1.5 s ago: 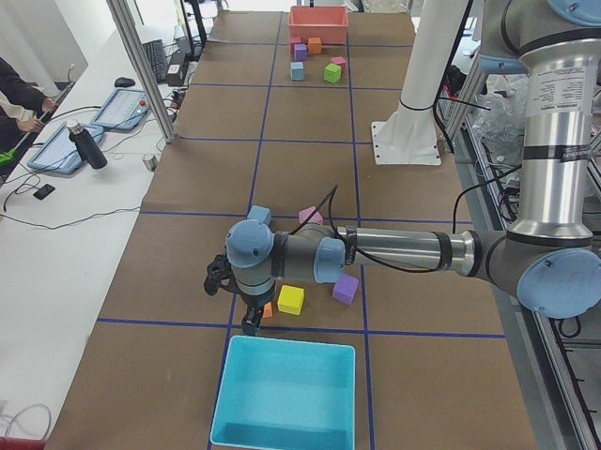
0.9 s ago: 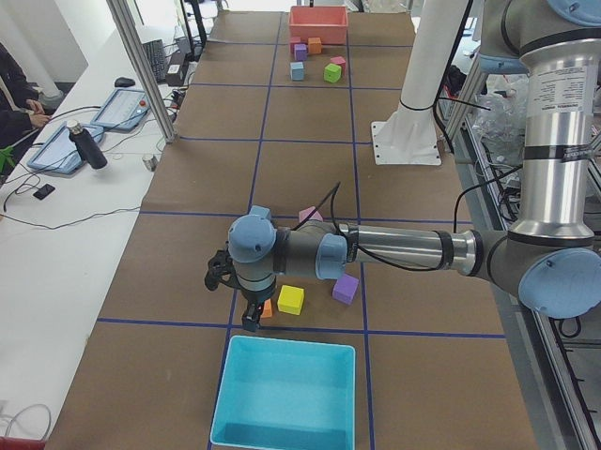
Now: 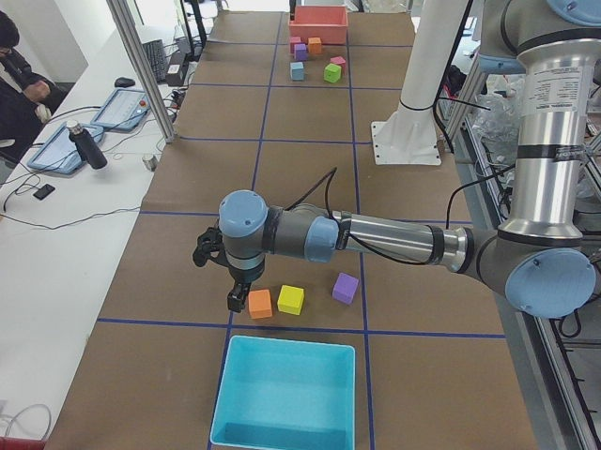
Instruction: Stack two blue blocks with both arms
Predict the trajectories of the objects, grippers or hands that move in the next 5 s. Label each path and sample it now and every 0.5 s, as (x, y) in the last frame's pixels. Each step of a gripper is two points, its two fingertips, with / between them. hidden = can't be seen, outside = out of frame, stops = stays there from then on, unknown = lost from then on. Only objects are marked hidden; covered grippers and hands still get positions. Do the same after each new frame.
light blue block: (297, 71) (297, 71) (297, 71) (297, 71) (297, 71) (294, 71) (291, 70) (289, 86) (288, 114) (292, 130) (294, 133)
robot's right gripper: (292, 21)/(292, 13) (291, 53)/(291, 44) (292, 70)/(291, 61) (296, 70)/(294, 61) (298, 73)/(296, 64) (298, 79)/(296, 71) (296, 76)/(294, 70) (289, 90)/(288, 84) (287, 124)/(287, 116) (292, 139)/(293, 131) (297, 143)/(298, 135)

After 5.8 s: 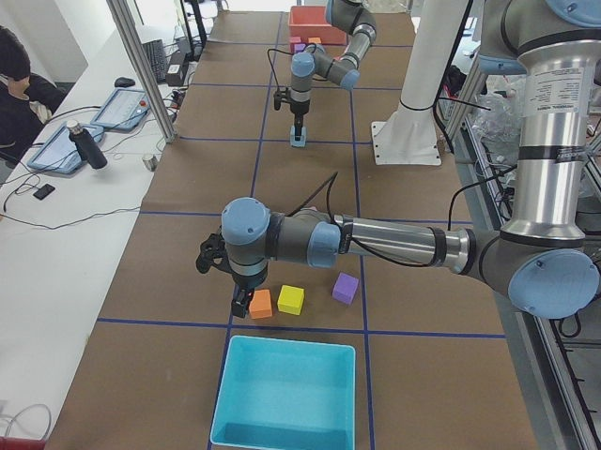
robot's left gripper: (244, 310)/(258, 278) (225, 290)/(241, 259) (214, 262)/(234, 237) (220, 233)/(239, 212) (238, 211)/(254, 193) (249, 212)/(262, 194) (247, 216)/(256, 197) (250, 219)/(259, 200) (253, 224)/(263, 205) (254, 228)/(263, 210) (257, 219)/(263, 207)
robot's right gripper: (295, 140)/(296, 127) (276, 106)/(278, 94) (268, 56)/(268, 46) (283, 16)/(280, 7) (309, 6)/outside (314, 6)/outside stops

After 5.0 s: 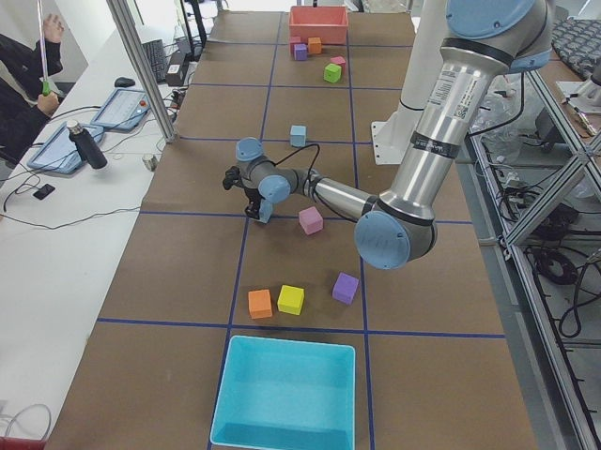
light blue block: (262, 211) (275, 177) (288, 143) (297, 119) stops
robot's left gripper: (257, 219)/(263, 207) (263, 176)/(267, 165) (287, 135)/(287, 125) (296, 129)/(296, 120) (297, 129)/(298, 121) (297, 130)/(298, 121) (297, 132)/(298, 123) (297, 132)/(298, 123) (297, 132)/(298, 123) (297, 133)/(298, 122) (297, 123)/(298, 107)

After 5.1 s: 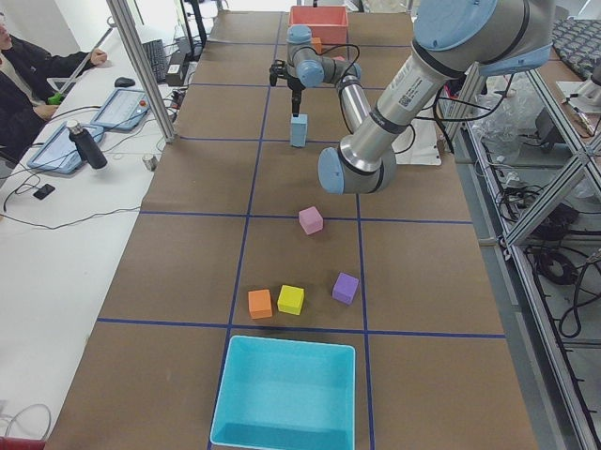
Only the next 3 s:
robot's left gripper: (295, 118)/(297, 102) (274, 136)/(280, 120) (241, 195)/(255, 177) (221, 295)/(235, 267) (233, 343)/(244, 309) (229, 336)/(241, 303) (230, 337)/(242, 304)

